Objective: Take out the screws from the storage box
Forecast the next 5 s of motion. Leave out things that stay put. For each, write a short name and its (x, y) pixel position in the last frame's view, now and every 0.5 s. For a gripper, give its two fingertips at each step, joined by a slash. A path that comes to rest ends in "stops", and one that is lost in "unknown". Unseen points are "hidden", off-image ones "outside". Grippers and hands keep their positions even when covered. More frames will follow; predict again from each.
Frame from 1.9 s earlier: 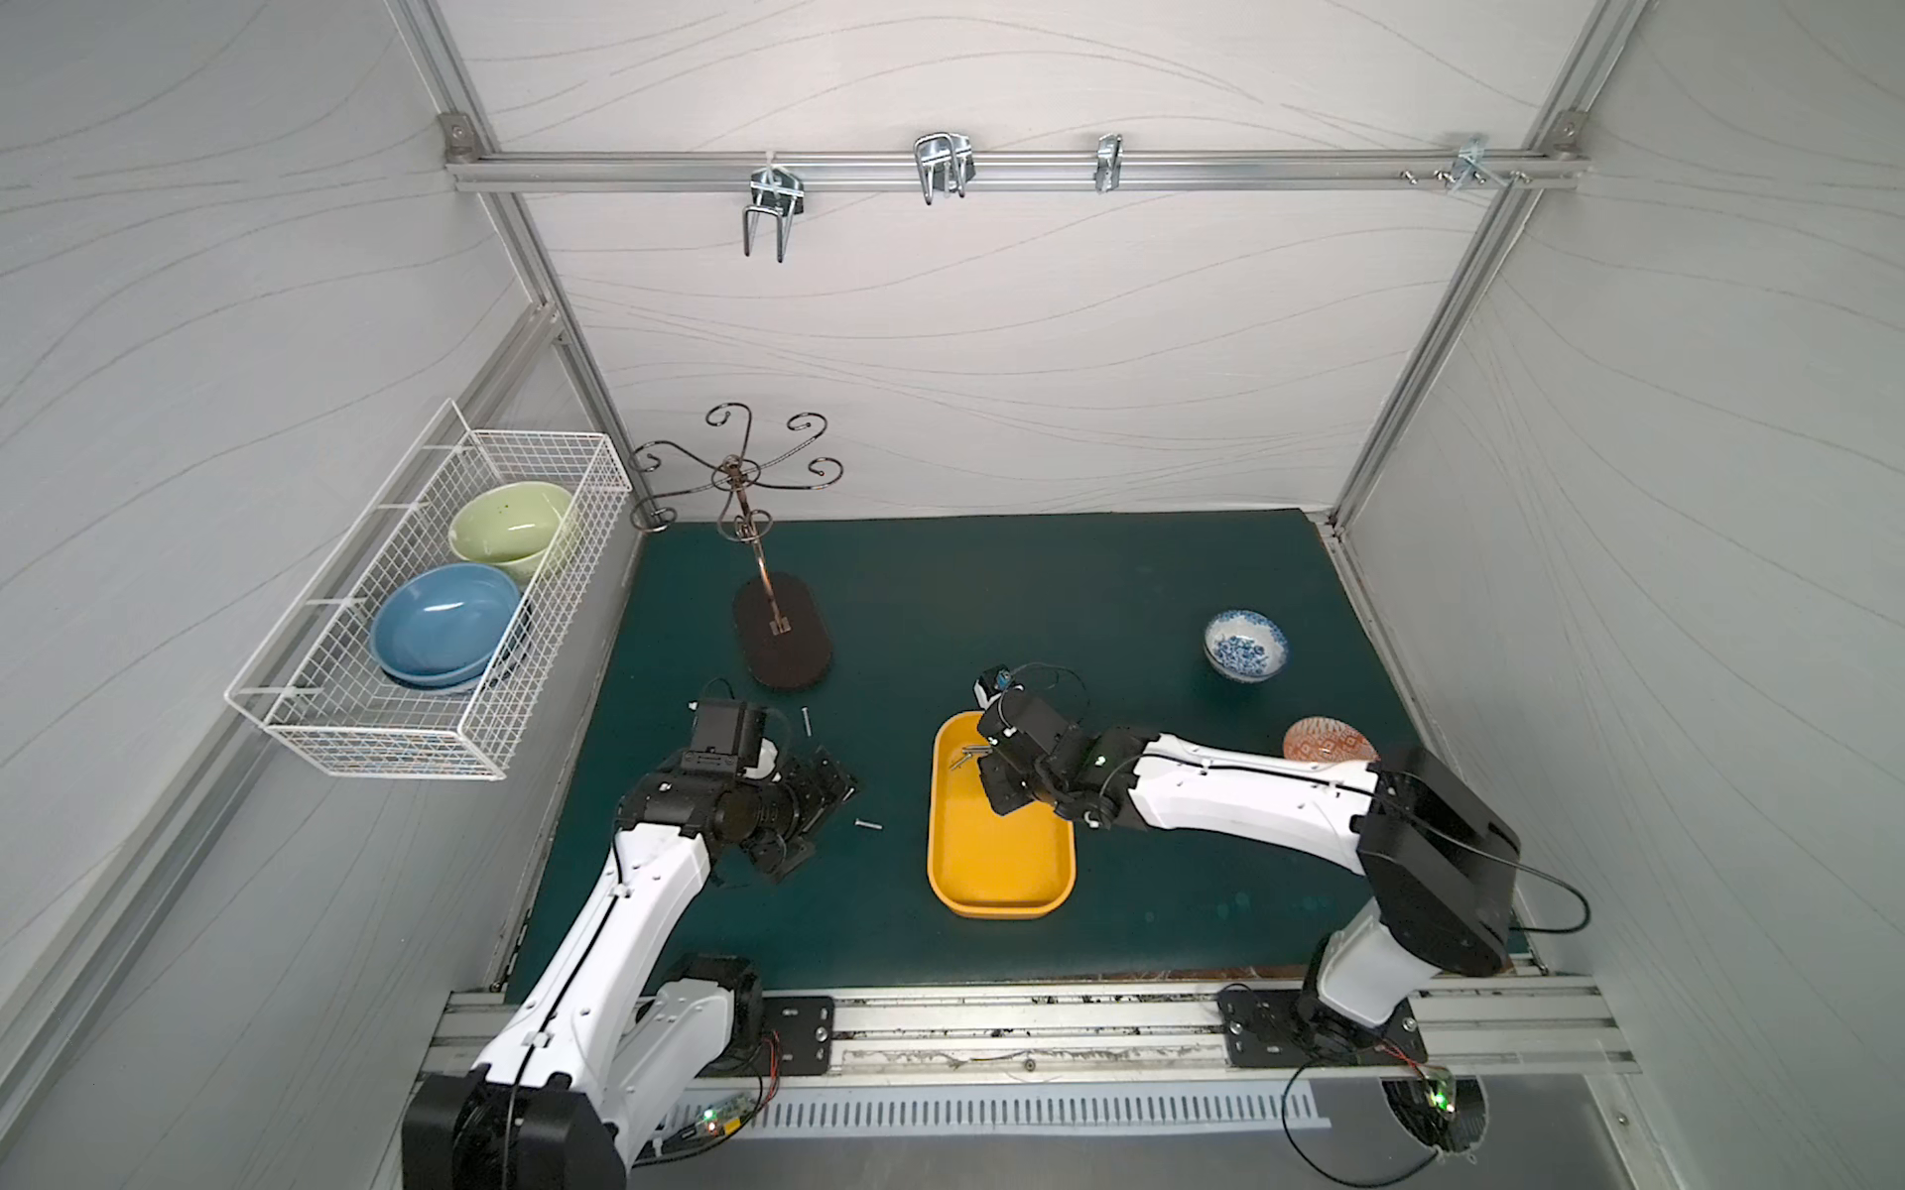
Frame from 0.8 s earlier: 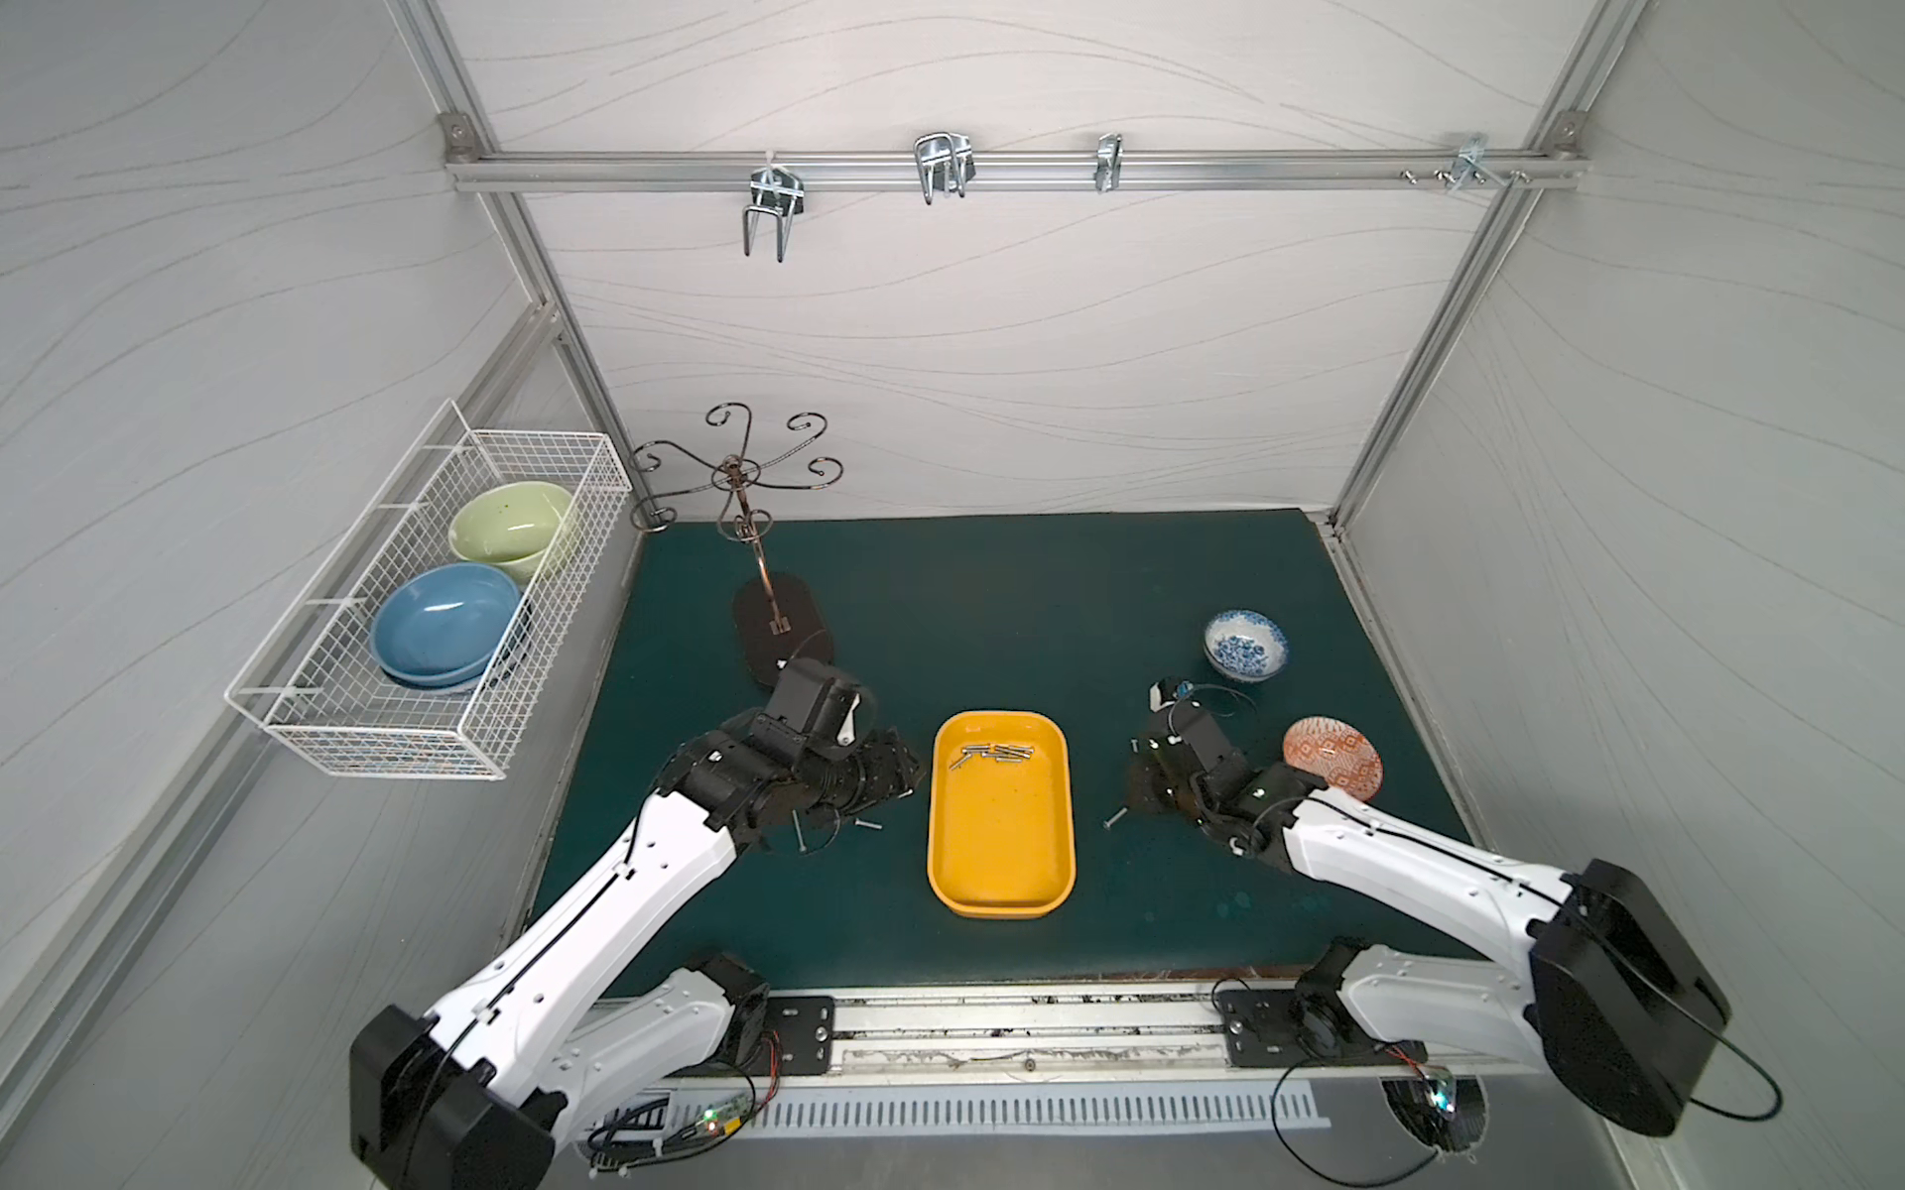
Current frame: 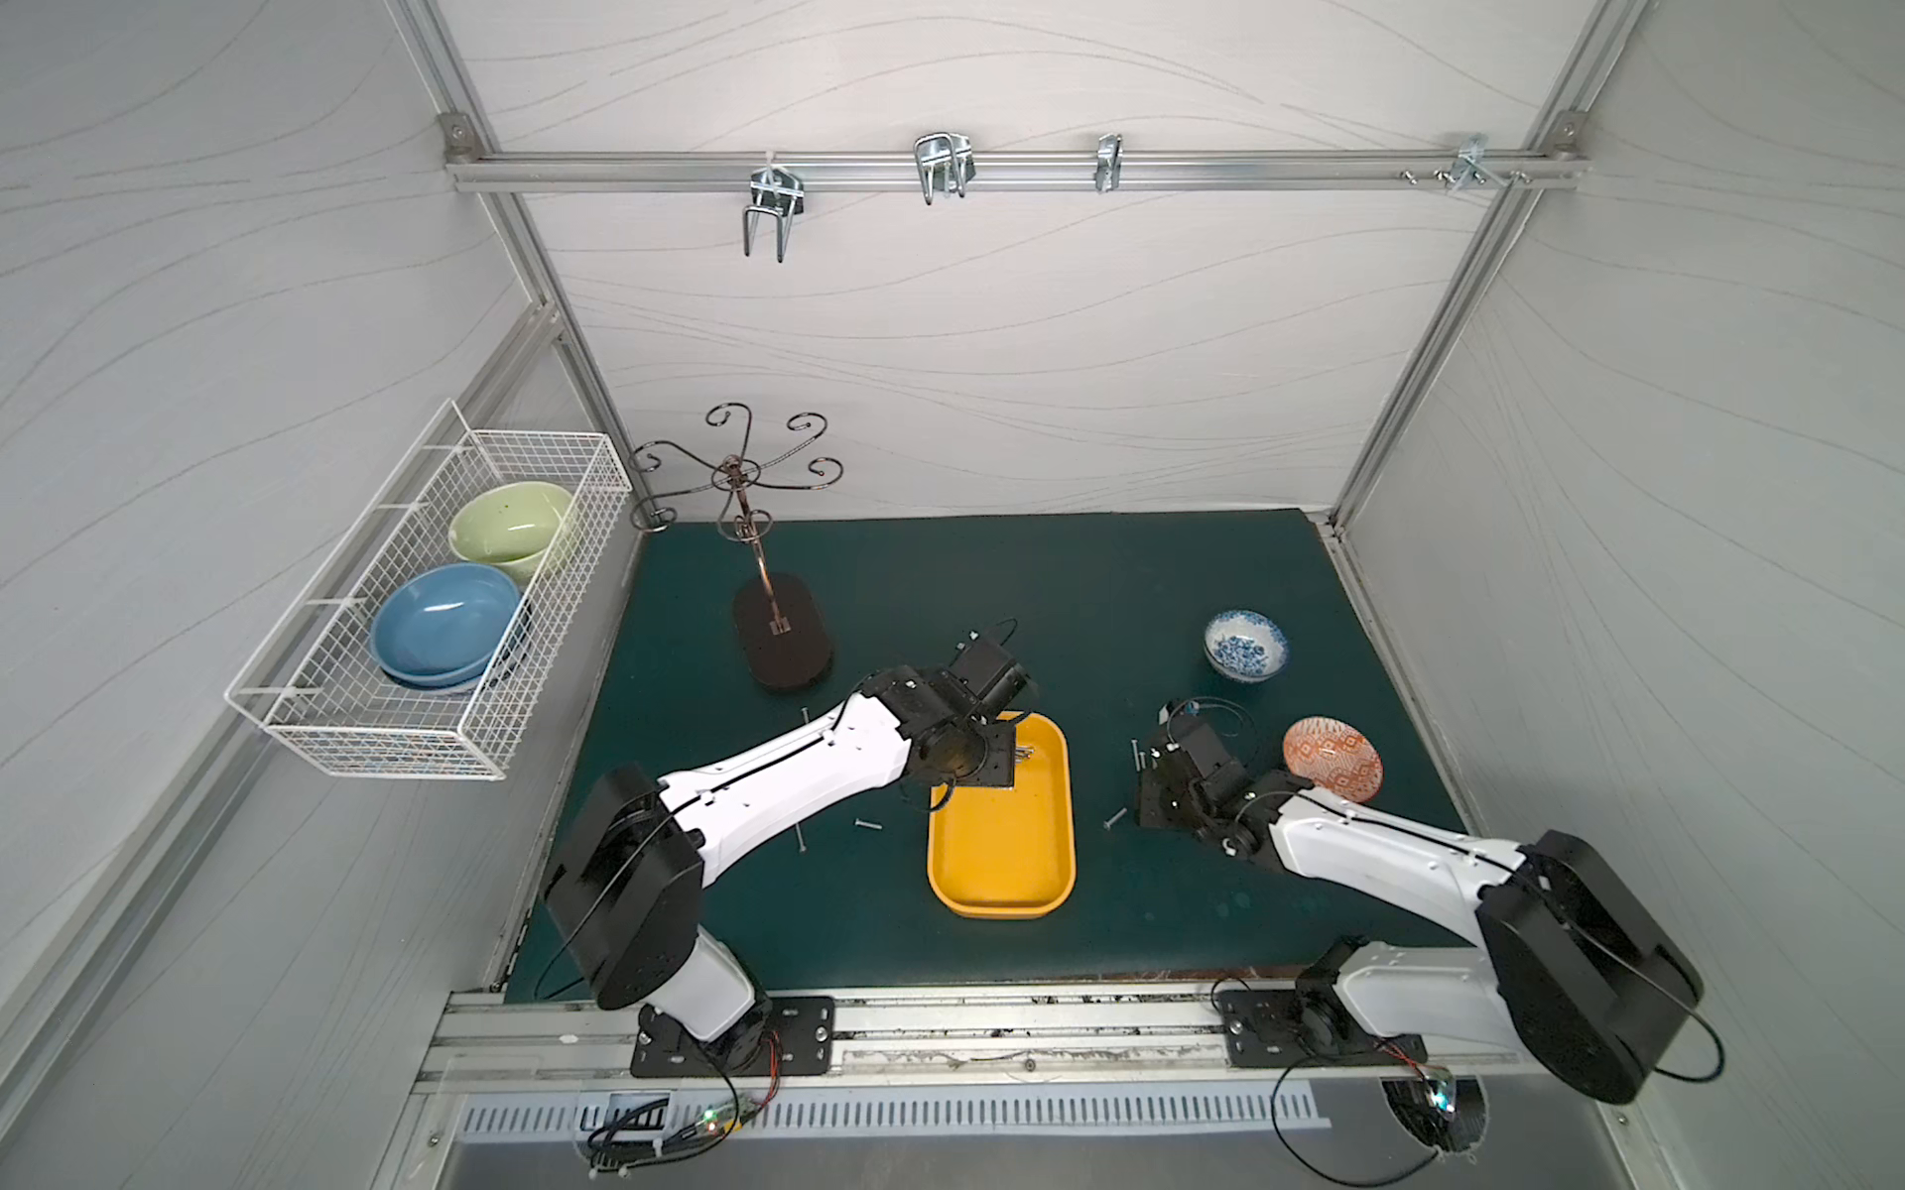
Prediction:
robot's left gripper: (958, 764)/(1005, 764) (961, 751)/(1002, 757) (960, 752)/(1000, 761) (959, 749)/(994, 759) (969, 754)/(991, 760) (965, 755)/(996, 761) (957, 764)/(987, 770) (972, 768)/(975, 769) (976, 773)/(980, 773) (962, 748)/(966, 748) (858, 758)/(861, 757)

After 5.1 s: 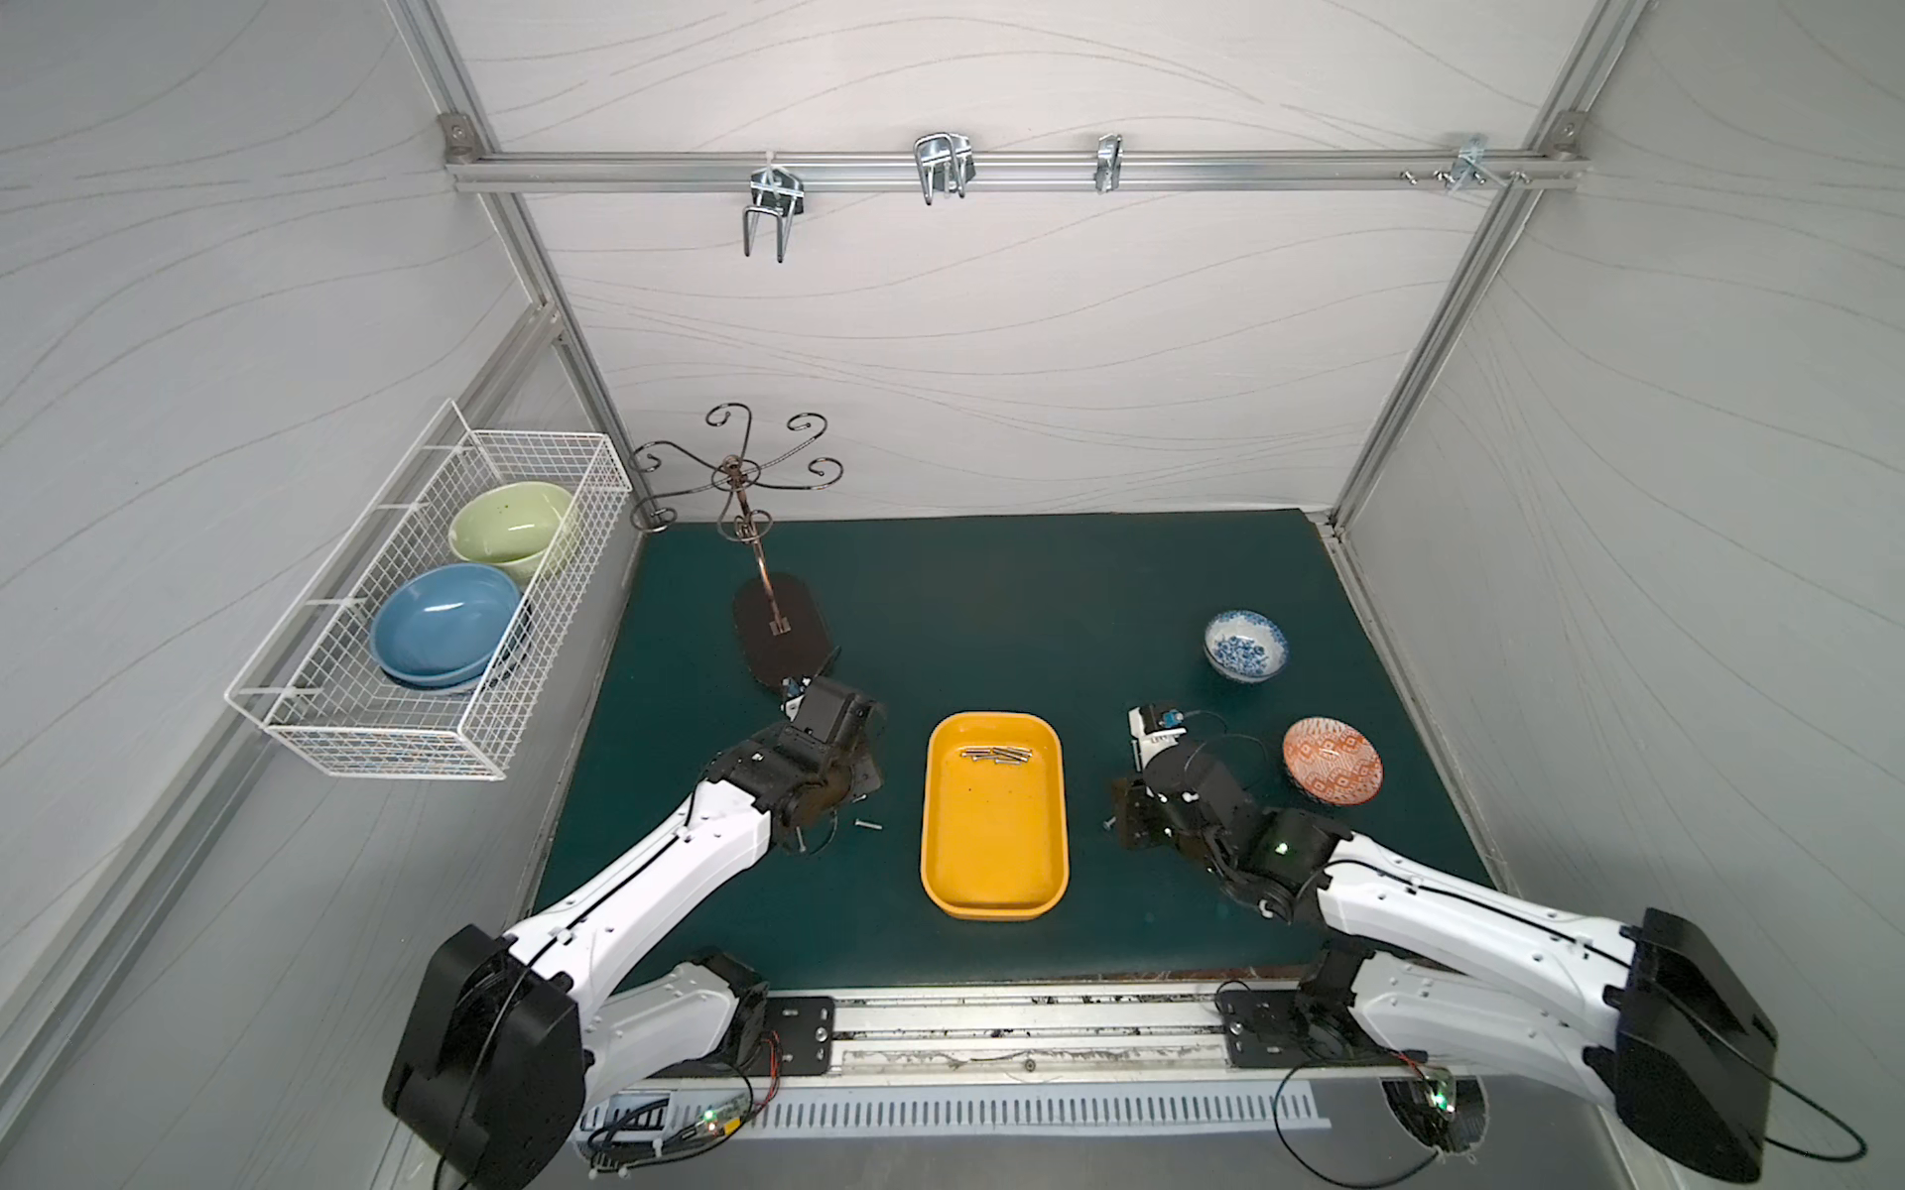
robot's left gripper: (849, 769)/(853, 768) (830, 794)/(833, 792) (816, 810)/(818, 808) (808, 815)/(823, 802) (781, 818)/(816, 788) stops
robot's right gripper: (1109, 786)/(1122, 783) (1086, 793)/(1101, 788) (1050, 803)/(1068, 795) (1014, 792)/(1032, 782) (978, 787)/(995, 774) (989, 776)/(1006, 763) (990, 768)/(1007, 754) (992, 764)/(1005, 754) (991, 777)/(1005, 769) (989, 780)/(1015, 765) (997, 777)/(1022, 759)

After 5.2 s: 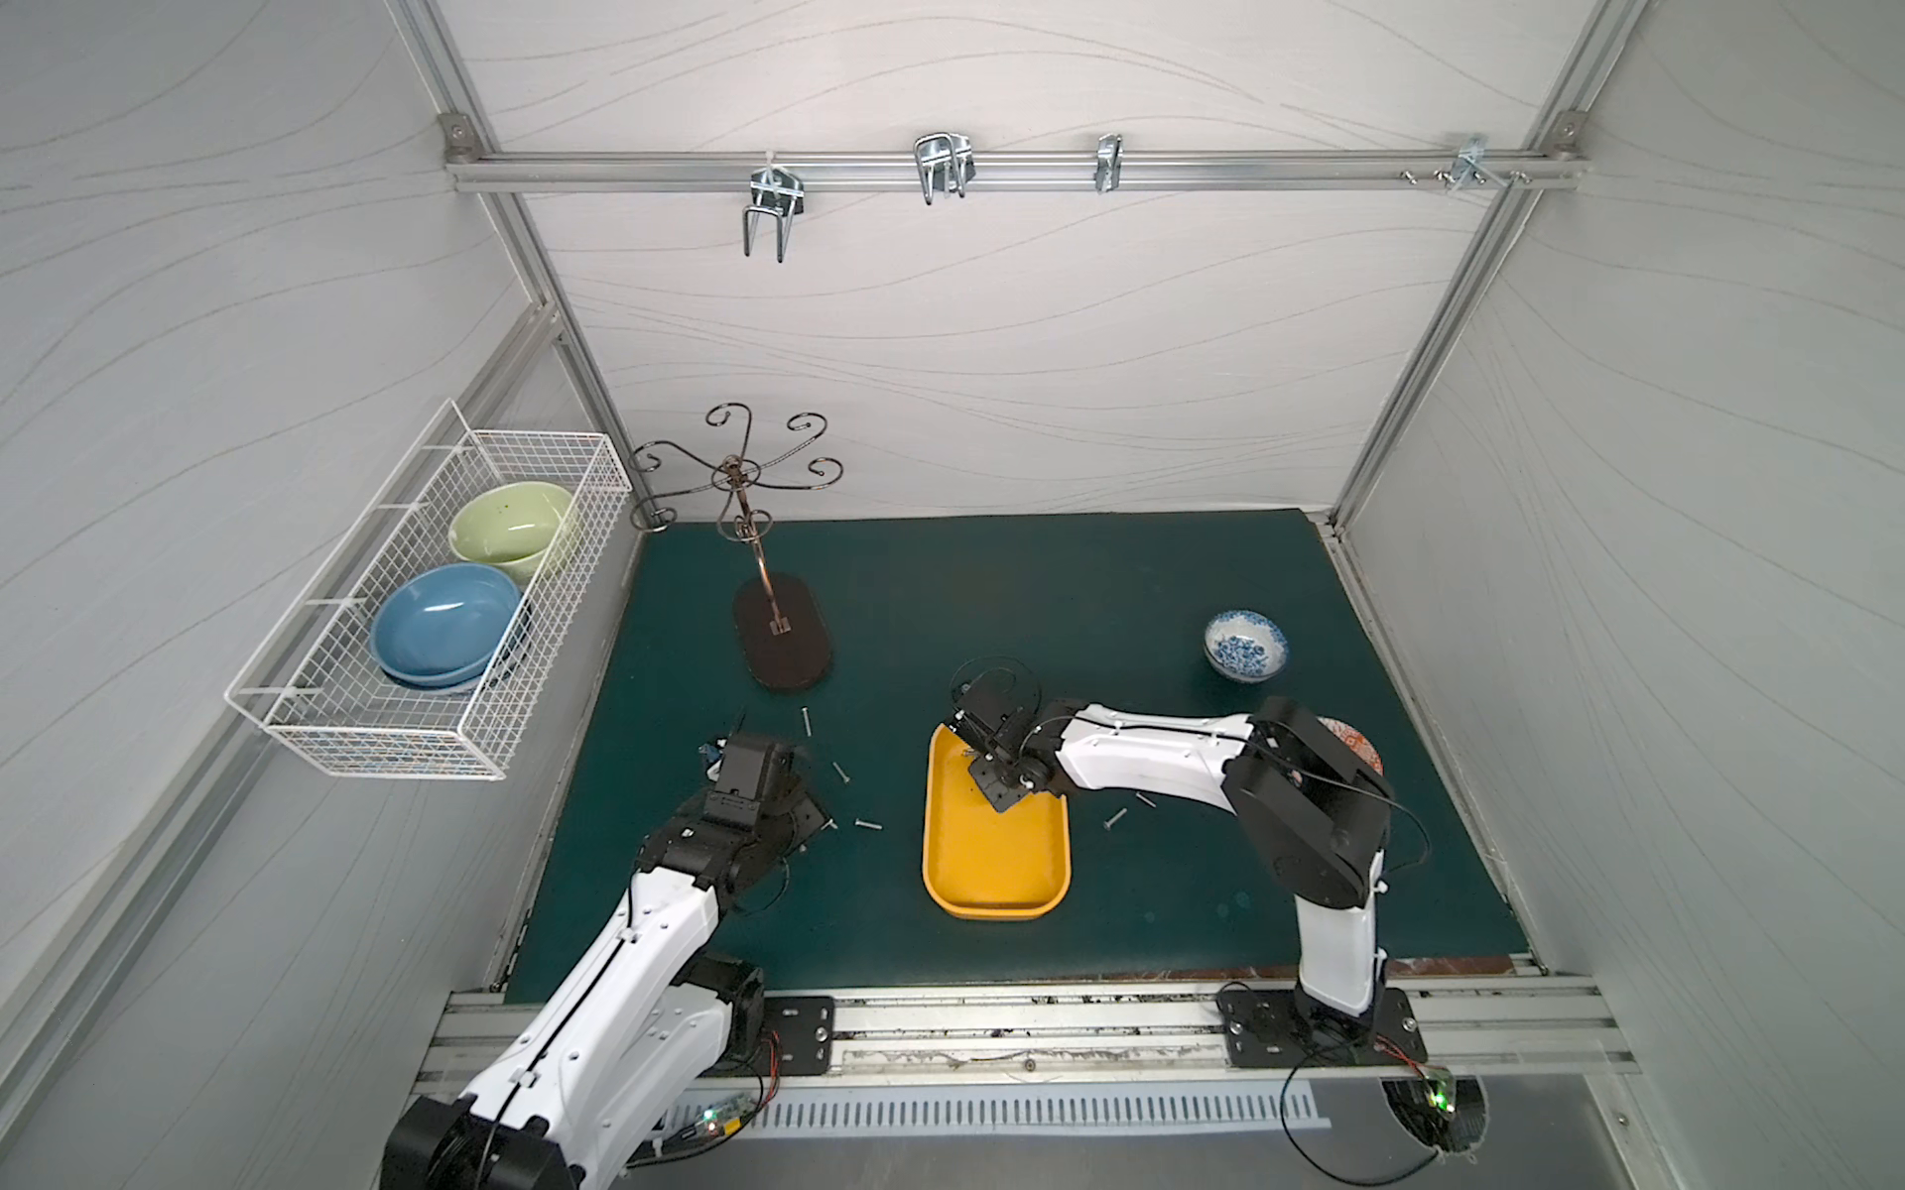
robot's left gripper: (781, 828)/(815, 799) (783, 827)/(817, 798) (786, 828)/(820, 799) (782, 832)/(827, 794) (785, 821)/(830, 784) (817, 789)/(864, 765) (906, 777)/(948, 776) (938, 785)/(979, 790) (978, 769)/(1020, 775) (1001, 768)/(1045, 759) (989, 778)/(1047, 746)
robot's right gripper: (995, 776)/(1018, 758) (994, 775)/(1007, 766) (997, 779)/(1003, 775) (995, 775)/(998, 774) (1020, 774)/(1022, 773) (1099, 749)/(1100, 749) (1164, 773)/(1165, 773) (1182, 779)/(1183, 779) stops

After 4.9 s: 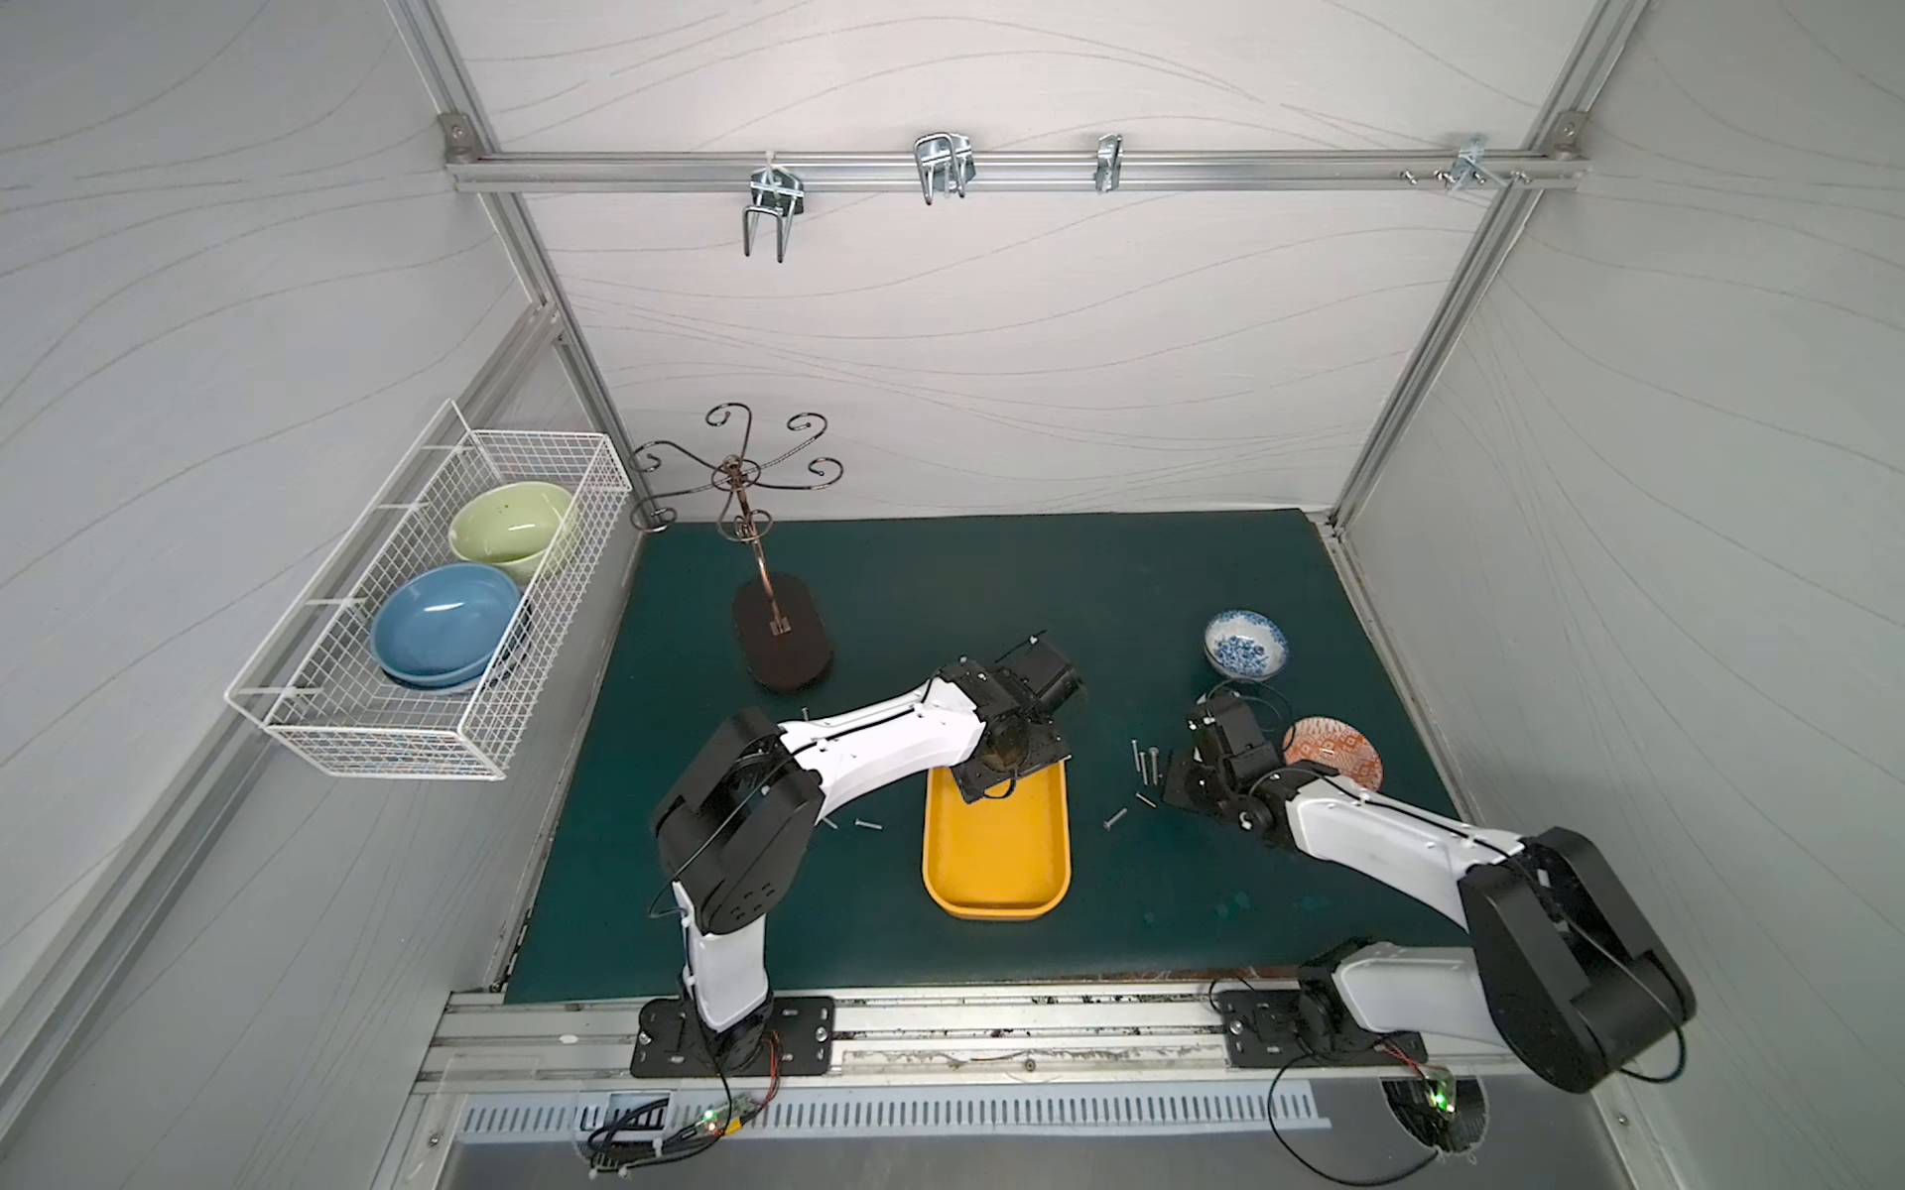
robot's left gripper: (985, 779)/(1045, 750) (989, 771)/(1033, 742) (999, 765)/(1030, 745) (1010, 761)/(1016, 757) (999, 760)/(1004, 757) (978, 727)/(979, 727) (970, 762)/(1002, 748) (1017, 757)/(1046, 743) (1015, 764)/(1043, 749) (1007, 762)/(1025, 751) (1002, 762)/(1020, 751)
robot's right gripper: (1168, 776)/(1184, 780) (1158, 772)/(1183, 777) (1154, 774)/(1179, 779) (1152, 776)/(1176, 781) (1143, 766)/(1172, 770) (1106, 740)/(1136, 736) (1101, 729)/(1130, 722) (1102, 739)/(1131, 732) stops

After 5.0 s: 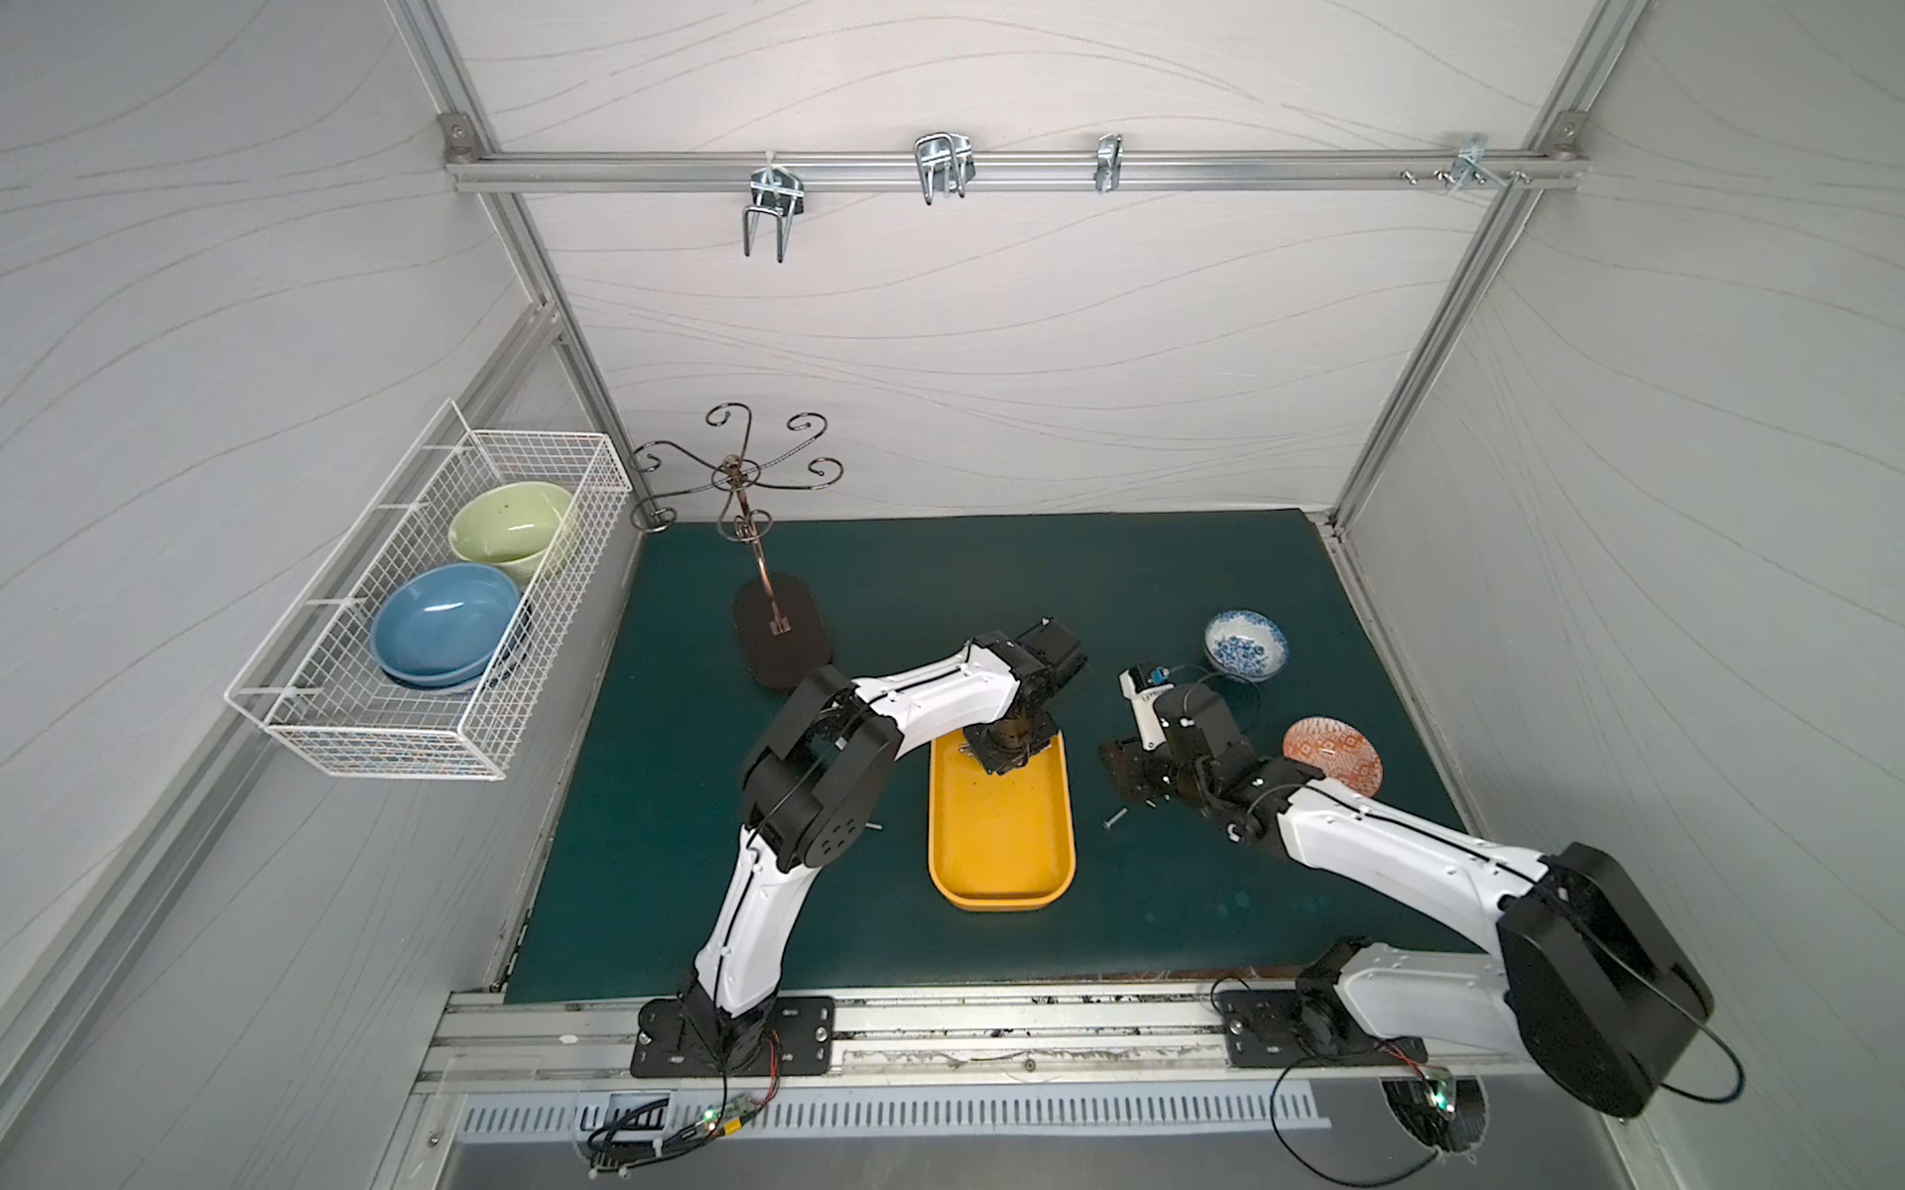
robot's left gripper: (1002, 762)/(1020, 751) (1007, 760)/(1010, 759) (1005, 742)/(1007, 741) (969, 729)/(972, 727) (857, 773)/(860, 771) (811, 825)/(813, 823) (800, 829)/(802, 826) stops
robot's right gripper: (1101, 752)/(1129, 745) (1100, 752)/(1128, 745) (1101, 742)/(1129, 734) (1074, 755)/(1102, 742) (1000, 788)/(1022, 755) (978, 826)/(991, 790) (978, 788)/(992, 762) (984, 770)/(995, 751) (981, 766)/(989, 753) stops

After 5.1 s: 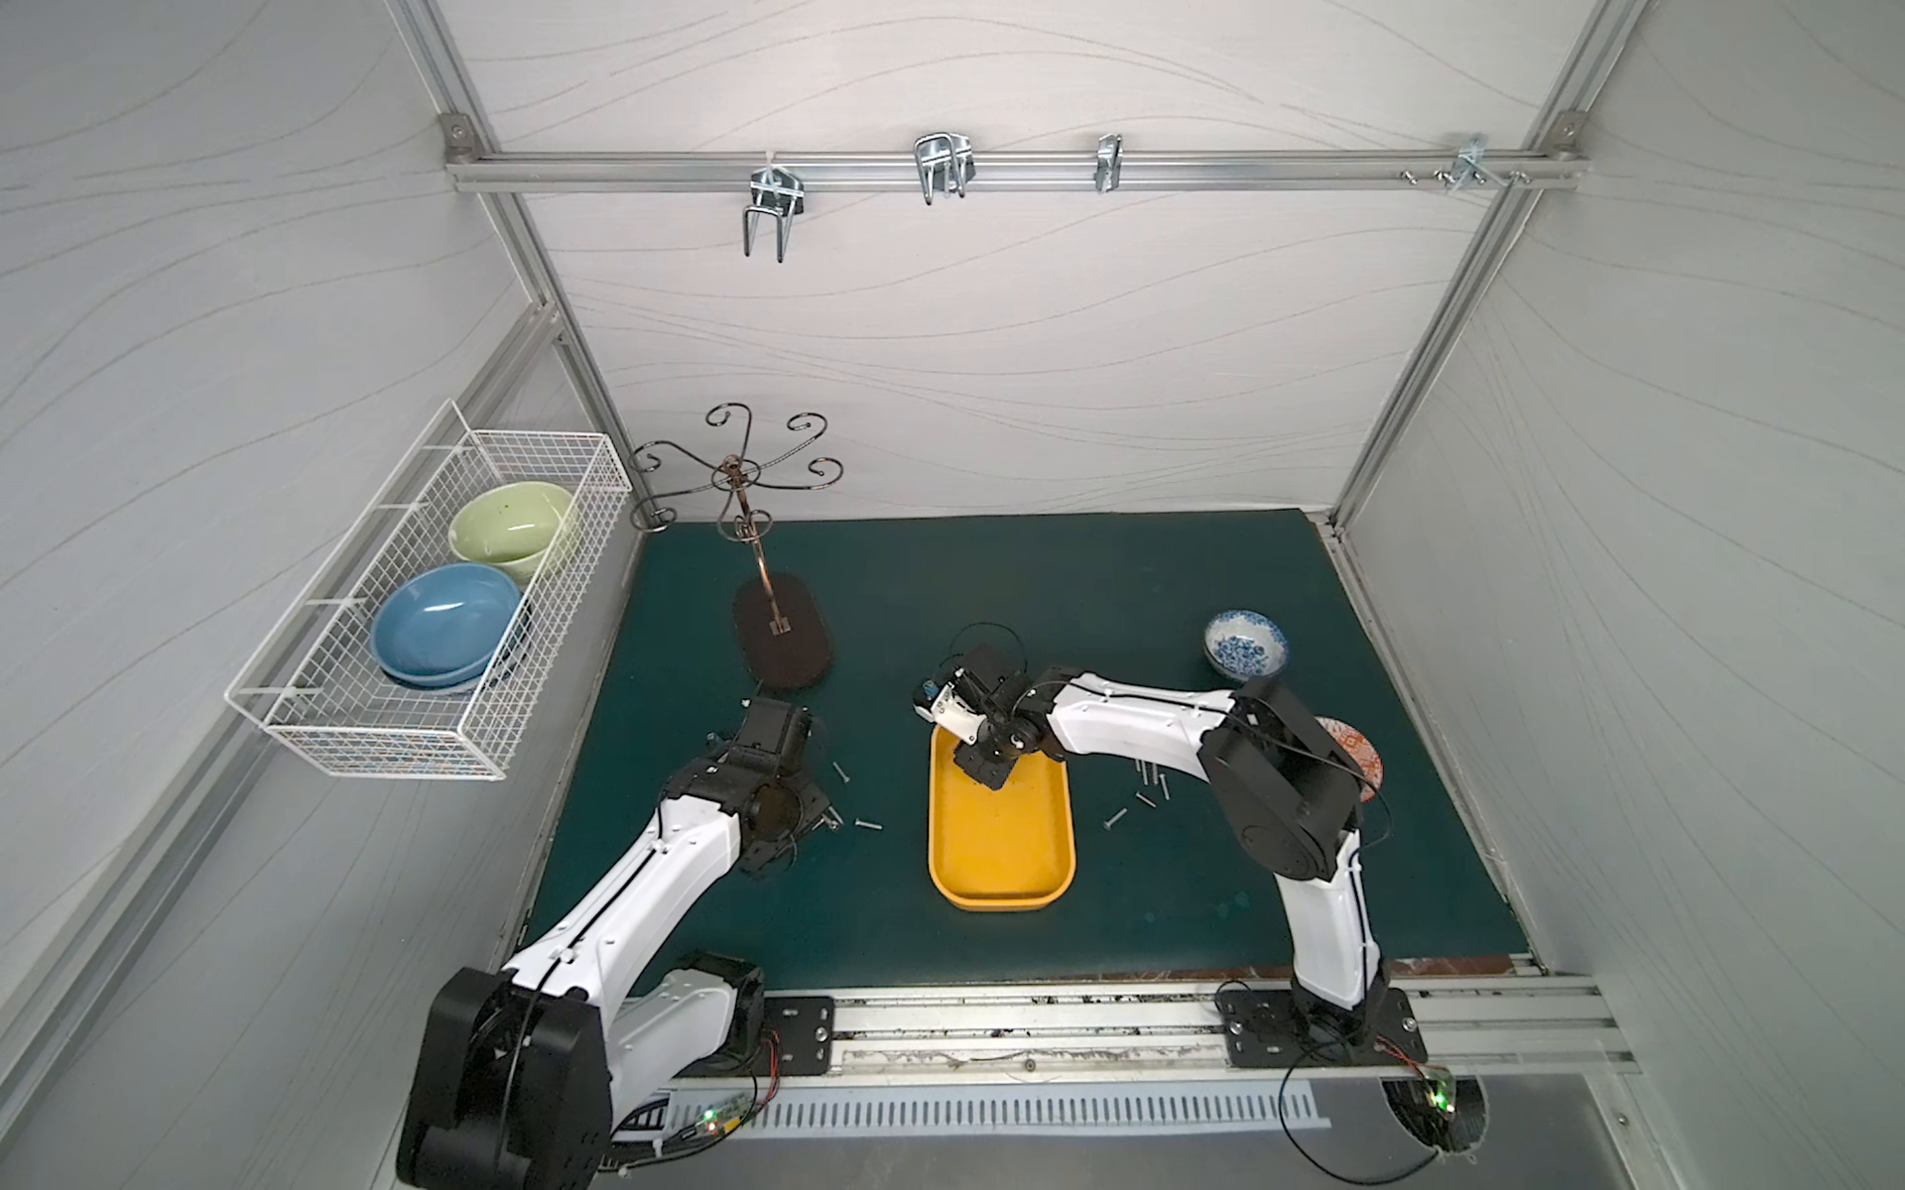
robot's left gripper: (792, 825)/(803, 815) (788, 827)/(806, 811) (785, 823)/(807, 802) (790, 810)/(815, 787) (868, 771)/(901, 760) (934, 773)/(967, 771) (964, 772)/(993, 773) (966, 767)/(990, 769) (953, 756)/(976, 755) stops
robot's right gripper: (967, 766)/(976, 751) (965, 771)/(968, 768) (969, 766)/(971, 764) (1004, 749)/(1005, 748) (1059, 739)/(1060, 739) (1132, 746)/(1134, 746) (1161, 753)/(1162, 753) (1179, 755)/(1180, 755) (1183, 771)/(1185, 772) stops

